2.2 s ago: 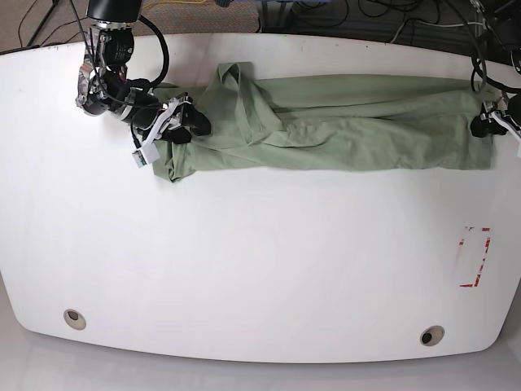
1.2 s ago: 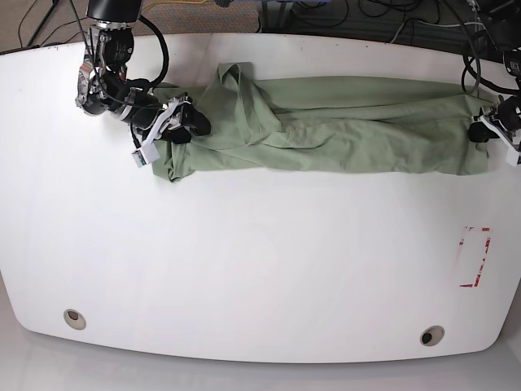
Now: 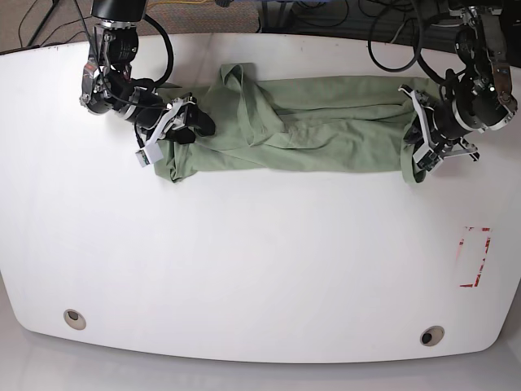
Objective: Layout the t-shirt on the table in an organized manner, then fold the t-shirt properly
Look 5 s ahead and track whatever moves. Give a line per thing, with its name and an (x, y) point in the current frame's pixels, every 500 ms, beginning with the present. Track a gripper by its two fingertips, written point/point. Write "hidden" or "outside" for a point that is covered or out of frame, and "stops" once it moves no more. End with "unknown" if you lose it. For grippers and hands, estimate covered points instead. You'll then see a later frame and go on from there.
green t-shirt: (296, 125) (288, 125) (281, 125) stops
robot's left gripper: (407, 147)/(404, 145) (373, 158)/(371, 156) (342, 155)/(340, 153) (335, 154)/(332, 151) (322, 162)/(307, 145) (383, 183)/(365, 170) (400, 167)/(383, 155) (395, 144)/(378, 134) (379, 140)/(363, 129) (371, 143)/(356, 130) (344, 135)/(331, 120)

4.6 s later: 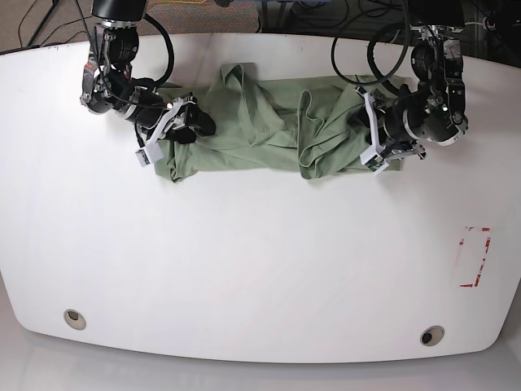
robot's left gripper: (364, 142)/(349, 129) (342, 134)/(330, 118) (314, 129)/(303, 111) (277, 151)/(266, 131) (342, 174)/(328, 157) (374, 151)/(361, 134) (368, 138)/(356, 121) (320, 128)/(312, 108) (295, 143)/(286, 123) (385, 165)/(368, 152) (378, 145)/(373, 141)

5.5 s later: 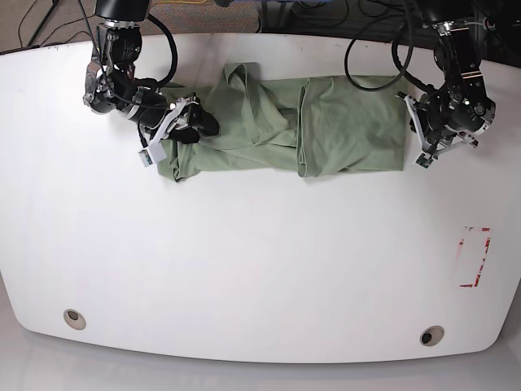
robot's left gripper: (418, 136)/(413, 133) (414, 138)/(409, 135) (421, 132)/(416, 129) (417, 141)/(411, 138) (395, 138)/(389, 134) (391, 135)/(386, 132) (392, 136)/(387, 133) (392, 136)/(387, 133) (392, 136)/(387, 133) (391, 135)/(386, 132) (384, 139)/(379, 135)
robot's right gripper: (213, 137)/(196, 142) (206, 153)/(193, 157) (166, 174)/(156, 177) (161, 170)/(151, 173) (160, 166)/(148, 169) (149, 163)/(135, 165) (150, 154)/(135, 150) (173, 152)/(159, 147) (208, 138)/(190, 139) (201, 146)/(196, 147) (201, 156)/(198, 157)

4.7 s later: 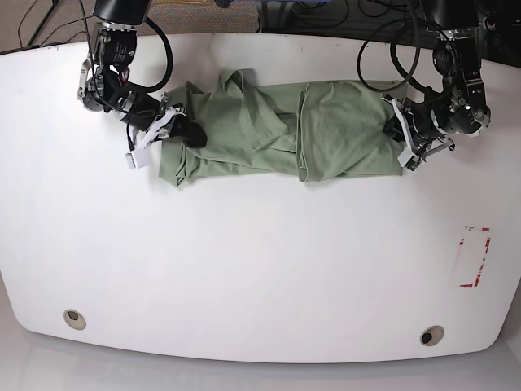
green t-shirt: (283, 129) (284, 134) (276, 142) (264, 151) (258, 154) (255, 152) stops
robot's left gripper: (390, 135)/(385, 132) (377, 141)/(372, 137) (341, 148)/(336, 144) (320, 156)/(315, 152) (310, 155)/(305, 151) (308, 154)/(304, 151) (307, 156)/(303, 152) (314, 168)/(301, 159) (343, 193)/(327, 181) (442, 215)/(424, 208) (466, 204)/(449, 197)
robot's right gripper: (201, 149)/(198, 149) (214, 156)/(212, 157) (250, 171)/(248, 172) (266, 176)/(264, 177) (279, 173)/(277, 174) (292, 161)/(265, 179) (298, 150)/(274, 170) (277, 148)/(253, 168) (281, 137)/(257, 160) (283, 141)/(258, 164) (286, 144)/(269, 159)

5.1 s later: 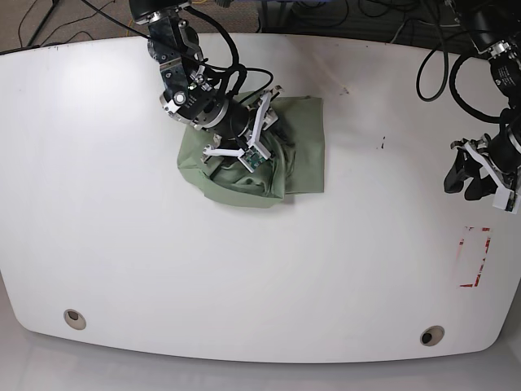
green t-shirt: (254, 152) (254, 151) (255, 149) (255, 148) (266, 145) (274, 142) (274, 142) (274, 142) (274, 142) (274, 143) (270, 145)
robot's left gripper: (466, 201)/(449, 194) (465, 193)/(447, 186) (452, 186)/(436, 179) (445, 181)/(428, 174) (434, 179)/(418, 172) (434, 179)/(418, 172) (379, 164)/(365, 155) (344, 156)/(331, 146) (348, 166)/(335, 158) (343, 177)/(330, 171) (326, 186)/(313, 182)
robot's right gripper: (284, 143)/(267, 158) (282, 144)/(271, 153) (281, 157)/(279, 159) (302, 157)/(300, 159) (335, 145)/(333, 148) (339, 131)/(324, 146) (351, 112)/(324, 143) (332, 113)/(306, 141) (324, 117)/(308, 133) (317, 117)/(309, 126) (315, 121)/(314, 122)

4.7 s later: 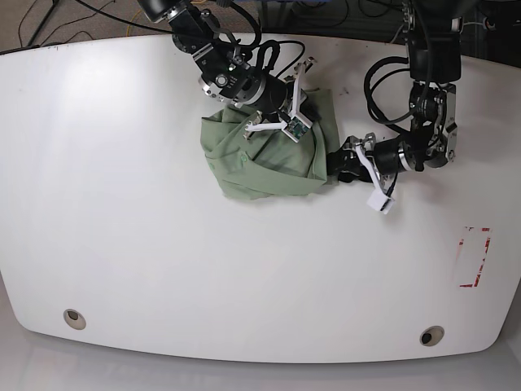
green t-shirt: (271, 144) (269, 145) (269, 144) (271, 143) (274, 142) (274, 142) (275, 142) (276, 142) (279, 142) (280, 145) (281, 149)
robot's left gripper: (336, 181)/(323, 176) (325, 186)/(312, 182) (329, 189)/(317, 185) (353, 200)/(340, 196) (355, 210)/(341, 205) (396, 218)/(381, 212) (380, 182)/(365, 168) (364, 145)/(350, 129) (342, 146)/(330, 129) (328, 183)/(316, 168) (312, 212)/(300, 197)
robot's right gripper: (314, 121)/(313, 122) (317, 122)/(316, 124) (328, 124)/(327, 126) (335, 115)/(334, 116) (340, 99)/(331, 111) (342, 112)/(318, 142) (273, 162)/(256, 177) (253, 179)/(250, 182) (247, 170)/(244, 172) (249, 151)/(246, 153) (252, 150)/(249, 151)

